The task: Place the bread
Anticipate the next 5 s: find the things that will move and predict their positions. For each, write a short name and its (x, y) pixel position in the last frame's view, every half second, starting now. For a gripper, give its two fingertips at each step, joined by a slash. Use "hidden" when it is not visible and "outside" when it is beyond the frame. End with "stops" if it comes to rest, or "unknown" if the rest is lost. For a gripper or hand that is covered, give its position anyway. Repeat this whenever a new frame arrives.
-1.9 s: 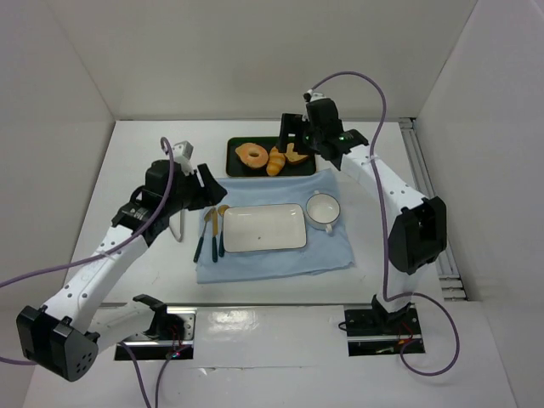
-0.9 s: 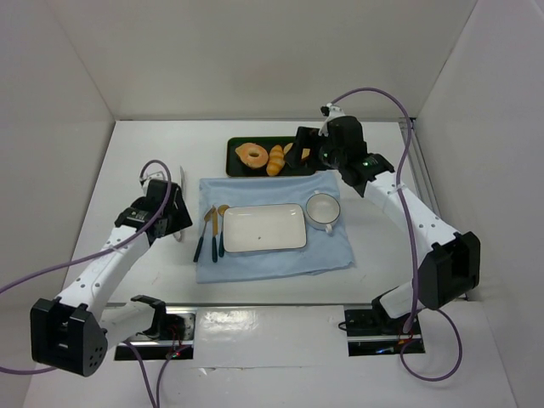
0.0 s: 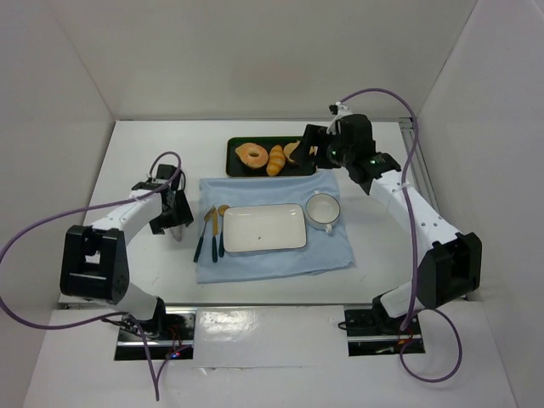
metal tongs: (173, 203) (173, 203) (174, 200) (173, 201) (175, 168) (200, 158) (219, 158) (225, 160) (222, 170) stops
robot's left gripper: (165, 232)/(185, 225) (166, 227)/(186, 220) (168, 215)/(186, 208) (173, 212)/(183, 209) (168, 175)/(179, 169) (196, 170)/(205, 162) (214, 172)/(221, 164) (220, 175)/(229, 166) (214, 182)/(223, 174) (214, 187)/(223, 179) (217, 187)/(225, 178)
robot's right gripper: (292, 155)/(315, 157) (303, 148)/(326, 151) (304, 148)/(326, 151) (305, 147)/(327, 151) (304, 144)/(326, 149) (307, 147)/(329, 151) (309, 154)/(331, 158) (309, 156)/(331, 160) (310, 152)/(331, 157) (311, 153)/(333, 158) (315, 154)/(336, 159)

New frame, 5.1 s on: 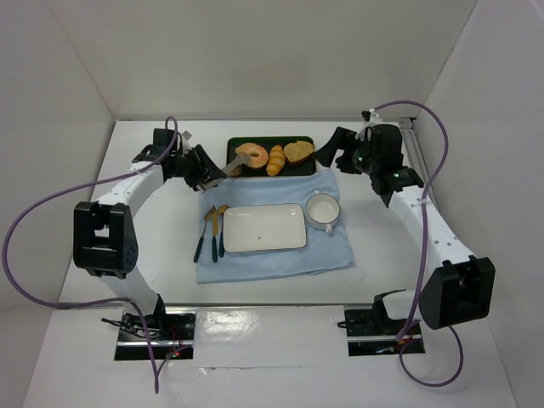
orange bagel: (252, 155) (253, 154) (255, 154) (257, 150) (255, 157) (260, 185) (264, 214) (263, 231) stops
metal tongs: (224, 172) (225, 168) (226, 167) (228, 164) (226, 171) (225, 202) (225, 231) (226, 245) (227, 247) (219, 243) (197, 226)
robot's left gripper: (217, 184)/(225, 176) (220, 181)/(228, 172) (225, 175)/(229, 171) (223, 174)/(227, 169) (221, 180)/(225, 175) (216, 187)/(221, 183) (216, 240)/(222, 238) (219, 255)/(225, 253) (218, 255)/(227, 252) (211, 255)/(223, 251) (187, 235)/(197, 231)

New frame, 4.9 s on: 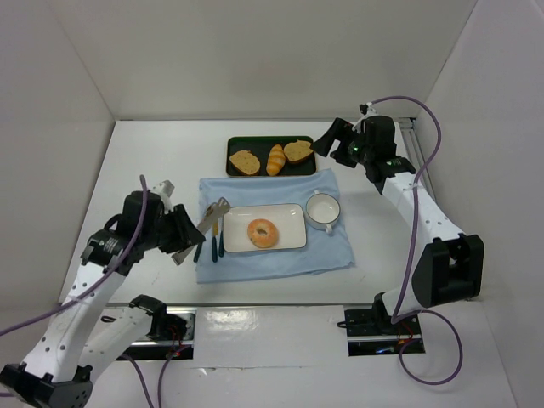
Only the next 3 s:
metal tongs: (201, 229) (173, 206) (163, 199) (169, 208) (173, 201) (173, 193) (173, 189)
robot's left gripper: (194, 241)/(204, 237) (170, 218)/(181, 214) (162, 217)/(173, 213) (167, 221)/(177, 217) (175, 214)/(184, 211) (168, 206)/(183, 200) (164, 204)/(184, 197)

